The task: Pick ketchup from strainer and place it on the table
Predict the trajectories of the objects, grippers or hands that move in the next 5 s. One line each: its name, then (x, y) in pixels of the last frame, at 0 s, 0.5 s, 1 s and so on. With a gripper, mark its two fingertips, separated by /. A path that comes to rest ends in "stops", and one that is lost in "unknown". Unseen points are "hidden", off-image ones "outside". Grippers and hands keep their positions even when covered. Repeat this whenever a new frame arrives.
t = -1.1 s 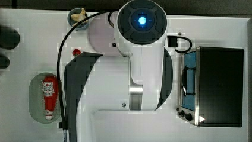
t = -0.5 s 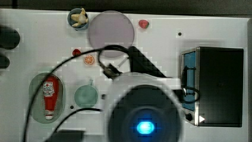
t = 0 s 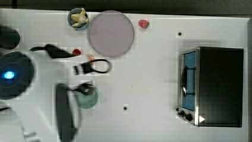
red ketchup bottle: hidden (50, 97) (51, 97) (52, 97) (53, 96) (53, 96) (45, 99) (40, 99) (66, 81) (98, 60) hidden
gripper: (86, 87)/(63, 76) (43, 95)/(20, 91) (37, 98)/(15, 98) (54, 97)/(36, 96) (58, 96)/(42, 95) (55, 93)/(44, 93) (46, 99)/(34, 97) (37, 99)/(23, 97) (61, 81)/(46, 80) (116, 60)/(101, 58) (160, 68)/(146, 63)

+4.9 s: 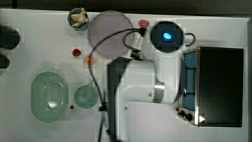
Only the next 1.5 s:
red ketchup bottle: hidden (144, 75) (130, 80) (129, 80)
gripper: (154, 66)/(140, 61) (153, 76)/(141, 71) (135, 83)/(124, 80) (137, 86)/(123, 82)

